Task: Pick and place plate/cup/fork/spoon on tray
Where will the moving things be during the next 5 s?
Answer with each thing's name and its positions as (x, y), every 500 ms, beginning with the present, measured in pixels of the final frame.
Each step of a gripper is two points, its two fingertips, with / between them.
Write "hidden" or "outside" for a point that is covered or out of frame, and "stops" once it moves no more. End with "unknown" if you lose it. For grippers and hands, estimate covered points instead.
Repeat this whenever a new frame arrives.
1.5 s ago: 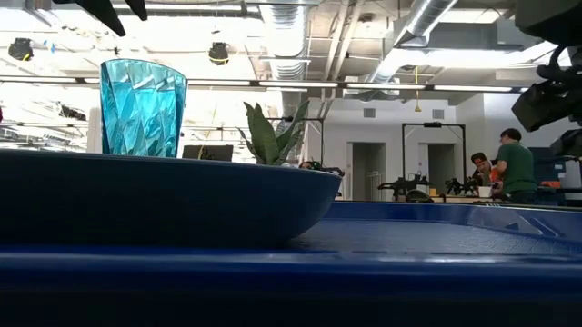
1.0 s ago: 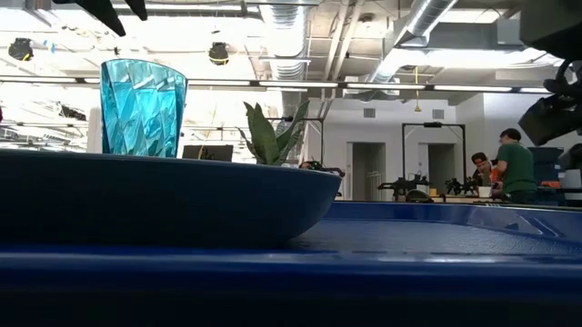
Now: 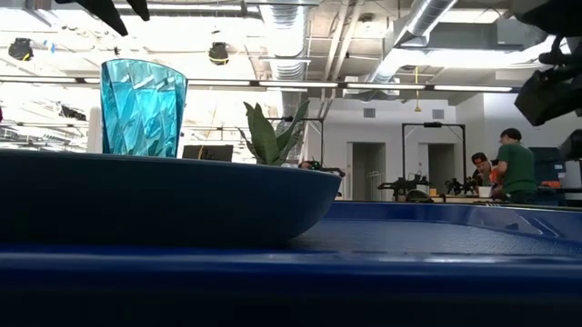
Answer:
metal spoon with teal handle: hidden hidden hidden (509, 102) (471, 161) (438, 203) (425, 215) (419, 218) (415, 225) stops
robot's right gripper: outside outside outside (471, 86)/(471, 86) (396, 123)/(396, 124) (384, 175)/(384, 176) (382, 185)/(381, 187) (380, 190)/(378, 194) (378, 194)/(375, 200) (369, 179)/(367, 185) (423, 131)/(422, 137)

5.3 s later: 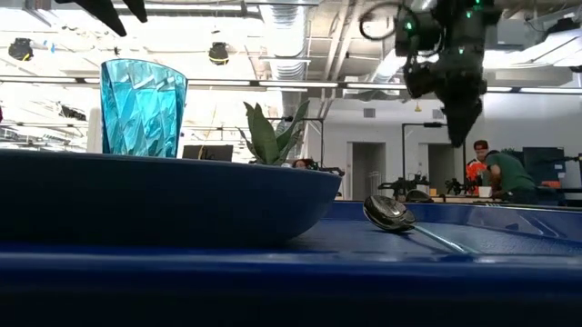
robot's right gripper: (455, 141)/(459, 148) (480, 186)/(488, 189) (492, 205)/(500, 209) (495, 207)/(497, 209) (493, 208)/(493, 208) (484, 208)/(487, 209) (452, 205)/(465, 209) (451, 187)/(460, 192) (538, 196)/(540, 196) outside outside

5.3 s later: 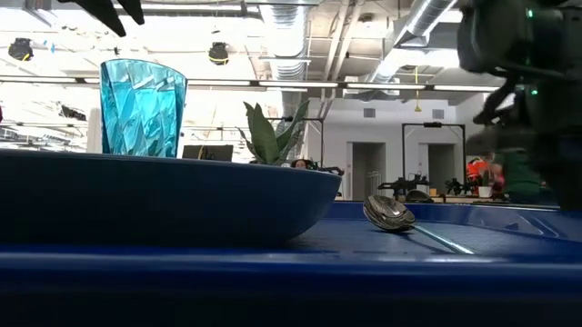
iridescent metal fork: hidden hidden hidden hidden hidden hidden hidden hidden (473, 181) (467, 149) (478, 113)
robot's right gripper: outside (481, 187)/(485, 187) (458, 176)/(453, 179) (475, 198)/(466, 206) (466, 201)/(457, 208) (470, 209)/(461, 215) (466, 211)/(466, 211) (472, 197)/(472, 197) (464, 152)/(464, 152) (450, 103)/(450, 103) (449, 62)/(449, 62)

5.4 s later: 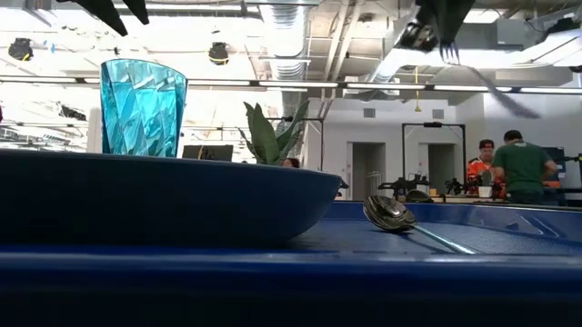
iridescent metal fork: (487, 84) (500, 134) (507, 170) (507, 202) (500, 213) (497, 223) (495, 226) stops
robot's right gripper: (451, 41)/(451, 41) (430, 76)/(430, 76) (445, 121)/(445, 121) (448, 177)/(448, 177) (427, 182)/(427, 182) (434, 198)/(434, 198) (426, 204)/(424, 205) (428, 204)/(421, 210) (435, 201)/(422, 211) (435, 203)/(422, 213) (383, 86)/(371, 112)

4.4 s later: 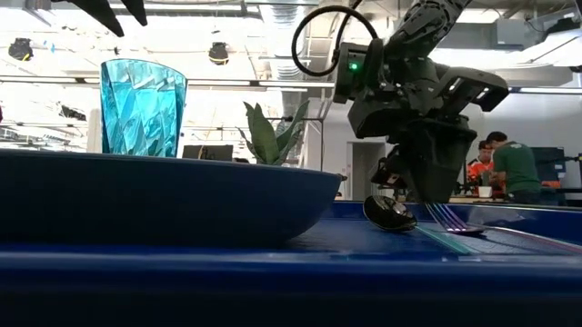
robot's left gripper: (124, 36)/(145, 27) (125, 36)/(146, 26) (144, 17)/(161, 4) outside (121, 29)/outside (113, 47)/(90, 7) (105, 89)/(77, 52) (123, 97)/(113, 69) (125, 97)/(115, 73) (121, 42)/(86, 4) (151, 49)/(129, 18)
robot's right gripper: (442, 201)/(428, 213) (394, 122)/(381, 145) outside outside outside outside outside (480, 38)/(459, 63) (479, 60)/(460, 83) (528, 16)/(491, 45) (533, 14)/(494, 42)

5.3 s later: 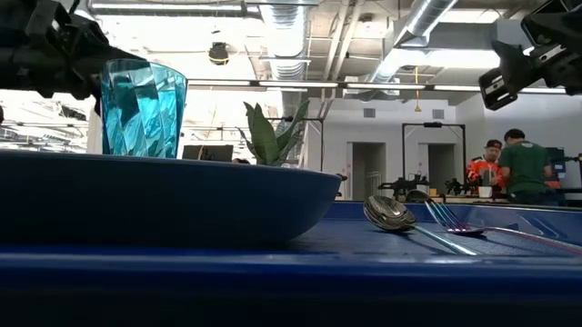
robot's left gripper: (161, 86)/(149, 62) (161, 102)/(151, 78) stops
robot's right gripper: (531, 17)/(493, 44) (541, 10)/(499, 36) (482, 64)/(460, 80) (495, 58)/(470, 78) (486, 64)/(464, 81) stops

